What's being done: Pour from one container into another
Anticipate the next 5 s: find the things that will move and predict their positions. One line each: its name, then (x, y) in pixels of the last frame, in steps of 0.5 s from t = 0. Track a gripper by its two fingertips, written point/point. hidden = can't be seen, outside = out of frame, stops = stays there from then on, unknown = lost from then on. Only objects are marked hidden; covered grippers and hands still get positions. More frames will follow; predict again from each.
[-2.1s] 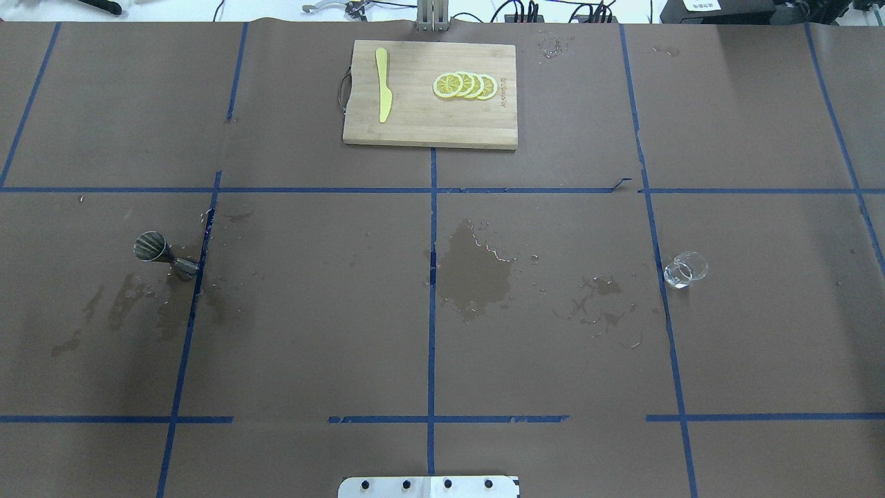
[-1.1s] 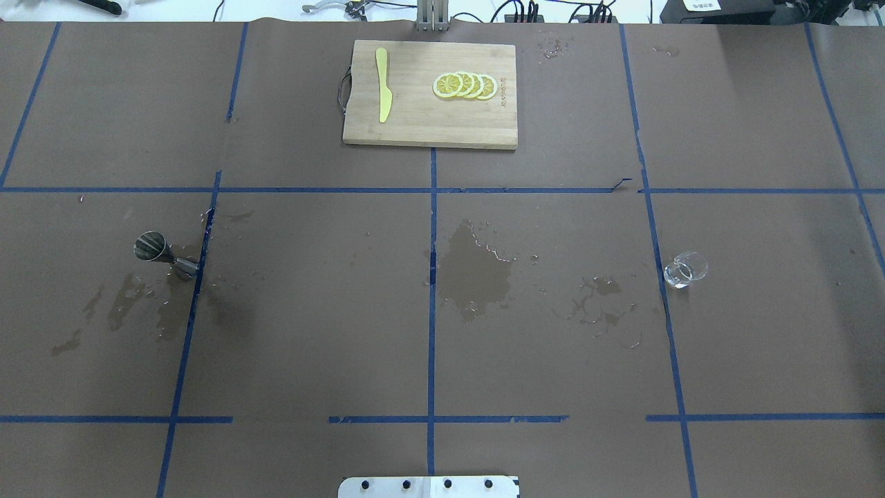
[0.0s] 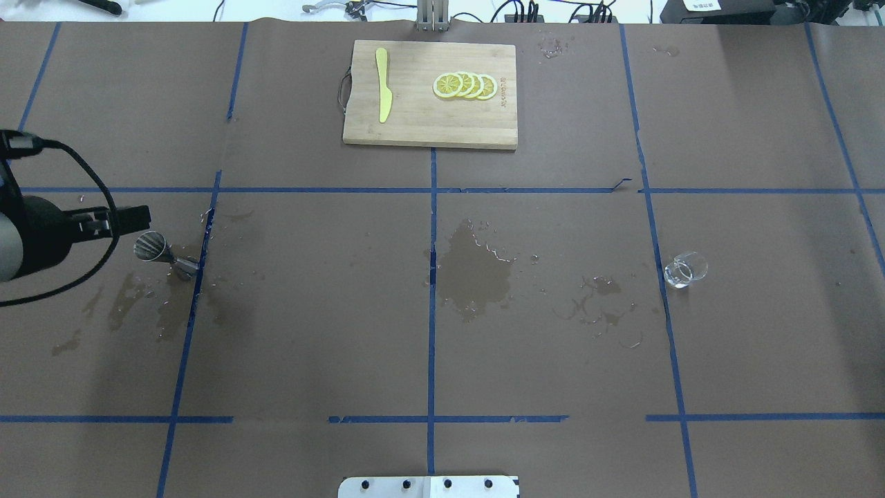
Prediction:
steel jigger: (166, 256) (166, 256) (166, 256) (166, 256) (166, 256) (166, 256) (165, 256) (165, 256) (164, 251) (163, 243) (175, 231)
robot's left gripper: (76, 219)/(143, 214) (104, 287)/(167, 275) (115, 284)/(173, 269) (143, 273)/(198, 261) (151, 273)/(206, 262) (147, 266)/(199, 255) (143, 259)/(194, 247) (154, 254)/(196, 244) (151, 244)/(188, 235) (165, 239)/(179, 235) (178, 225)/(189, 222)

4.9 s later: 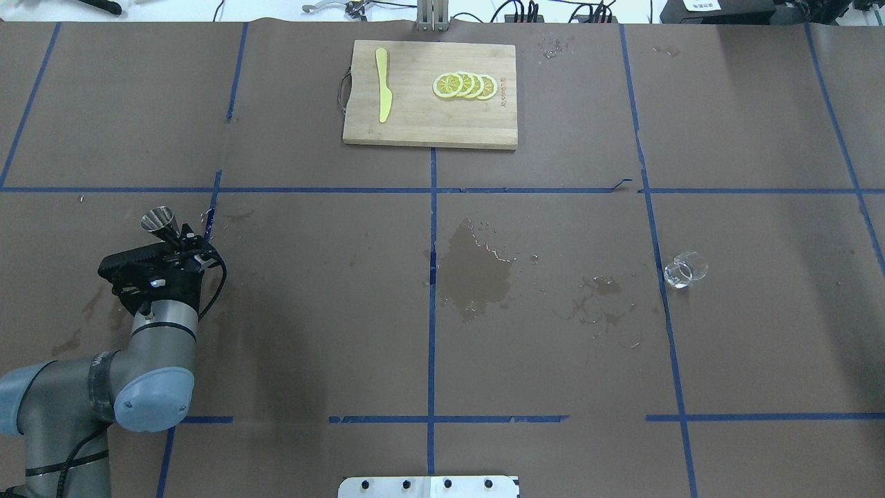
steel jigger: (170, 235) (195, 214) (229, 192) (265, 169) (312, 171) (326, 168) (329, 169) stops
robot's left gripper: (175, 230)/(186, 227) (201, 207)/(213, 206) (231, 189)/(243, 191) (274, 165)/(286, 168) (321, 169)/(332, 174) (336, 167)/(347, 172) (338, 169)/(349, 174) stops
robot's right gripper: outside outside (840, 167)/outside (773, 176)/(829, 186) (735, 190)/(794, 200) (737, 231)/(796, 233) (724, 255)/(784, 250) (700, 269)/(755, 261) (672, 273)/(725, 265) (654, 271)/(705, 263) (656, 271)/(708, 263)

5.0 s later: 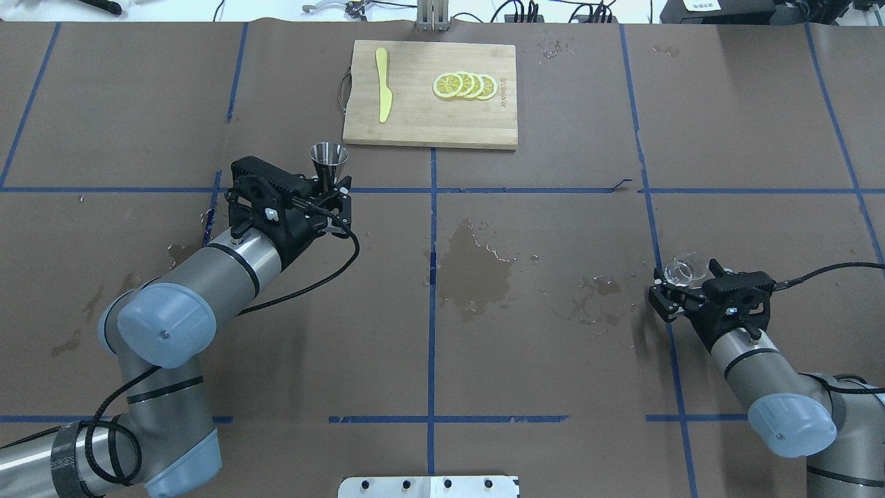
steel jigger: (329, 176) (329, 176) (329, 176) (332, 175) (338, 175) (344, 174) (377, 189) (414, 207) (440, 220) (449, 229) (459, 228)
small clear glass cup: (684, 270) (684, 270) (684, 271) (682, 269) (678, 265) (674, 260) (647, 225) (607, 190) (566, 175) (548, 167) (542, 166)
robot's left gripper: (337, 175)/(348, 180) (337, 175)/(347, 180) (336, 175)/(347, 181) (336, 176)/(347, 181) (336, 177)/(347, 182) (350, 175)/(361, 180) (389, 187)/(400, 193) (419, 208)/(428, 215) (449, 223)/(457, 231) (453, 234)/(461, 242) (468, 231)/(476, 239)
robot's right gripper: (656, 271)/(708, 263) (656, 271)/(707, 263) (657, 271)/(704, 264) (660, 269)/(698, 263) (665, 266)/(693, 262) (652, 260)/(680, 253) (634, 232)/(662, 220) (588, 200)/(614, 182) (540, 187)/(565, 164) (539, 179)/(562, 150) (534, 182)/(554, 151)

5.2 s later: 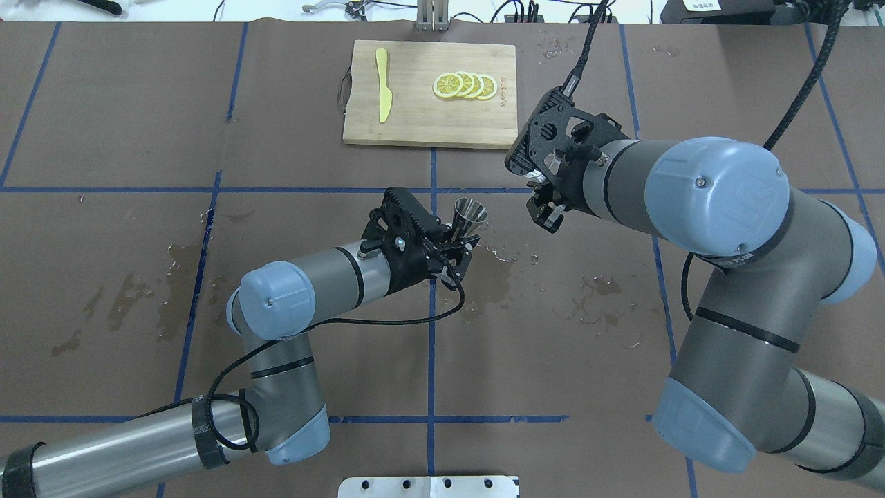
small clear glass cup: (539, 166) (528, 166) (513, 165) (503, 162) (496, 159) (494, 164) (492, 165) (489, 166) (487, 167) stops
robot's right gripper: (534, 185)/(552, 154) (527, 193)/(541, 160) (510, 192)/(521, 157) (509, 179)/(516, 144) (508, 170)/(512, 135) (503, 177)/(505, 142) (505, 175)/(504, 140) (501, 175)/(497, 140) (498, 172)/(491, 138) (500, 168)/(490, 135) (492, 175)/(483, 142)

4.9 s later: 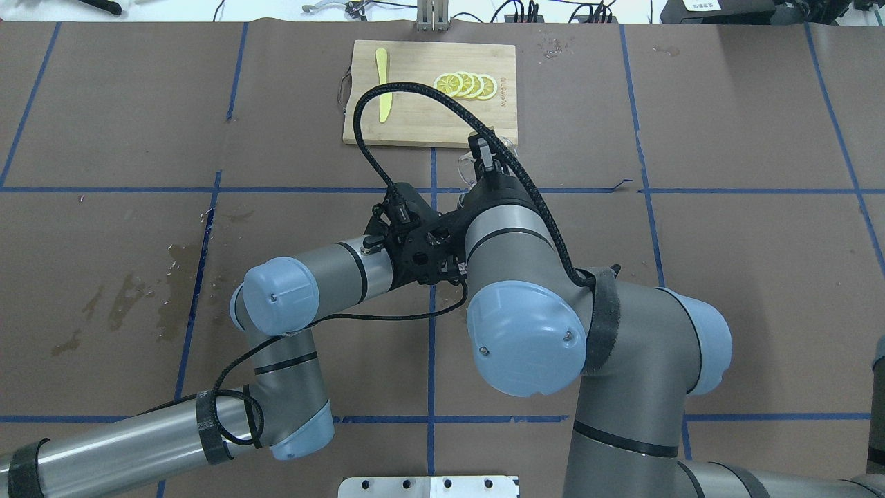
steel jigger: hidden hidden hidden (459, 212) (443, 200) (367, 173) (250, 153) (156, 153) (134, 188) (112, 222) (127, 240)
small clear glass cup: (483, 169) (480, 168) (489, 159) (529, 151) (589, 158) (648, 172) (691, 184) (720, 194) (720, 199) stops
robot's left gripper: (471, 225)/(479, 233) (470, 223)/(477, 232) (469, 221)/(477, 230) (468, 217)/(476, 225) (457, 205)/(465, 213) (383, 172)/(391, 179) (266, 142)/(277, 145) (153, 137)/(164, 138) (115, 161)/(126, 160) (128, 208)/(140, 208) (138, 235)/(149, 234)
robot's right gripper: (494, 173)/(485, 140) (486, 176)/(481, 141) (493, 168)/(493, 131) (531, 156)/(548, 119) (572, 167)/(605, 142) (624, 182)/(658, 167) (650, 192)/(684, 186) (694, 195)/(727, 196) (699, 198)/(730, 199) (691, 200)/(720, 203) (698, 196)/(726, 200)

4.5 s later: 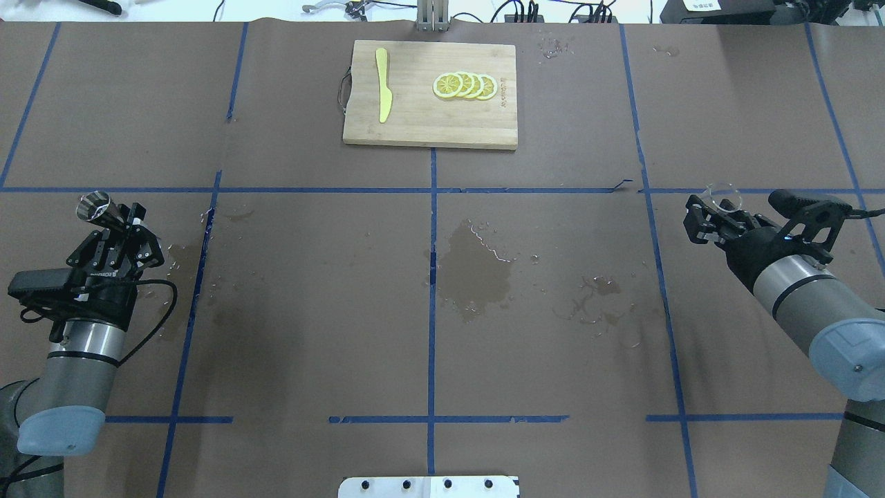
steel jigger: (112, 221) (127, 240) (142, 258) (149, 264) (155, 272) stops
small clear glass cup: (719, 203) (725, 203) (730, 202) (732, 202) (733, 200) (733, 199) (733, 199) (733, 201) (733, 205) (732, 210) (725, 222)
robot's left gripper: (128, 207)/(139, 206) (137, 234)/(149, 234) (153, 247)/(164, 247) (157, 248)/(168, 248) (156, 249)/(172, 249) (151, 252)/(181, 252) (148, 261)/(200, 265) (128, 267)/(181, 273) (125, 278)/(177, 286) (125, 292)/(175, 303) (115, 309)/(163, 324)
robot's right gripper: (691, 200)/(719, 203) (698, 196)/(726, 200) (704, 197)/(732, 201) (704, 198)/(732, 201) (705, 197)/(733, 200) (705, 196)/(733, 200) (705, 196)/(734, 200) (705, 197)/(733, 201) (706, 200)/(734, 203) (705, 202)/(734, 205) (701, 218)/(730, 220)

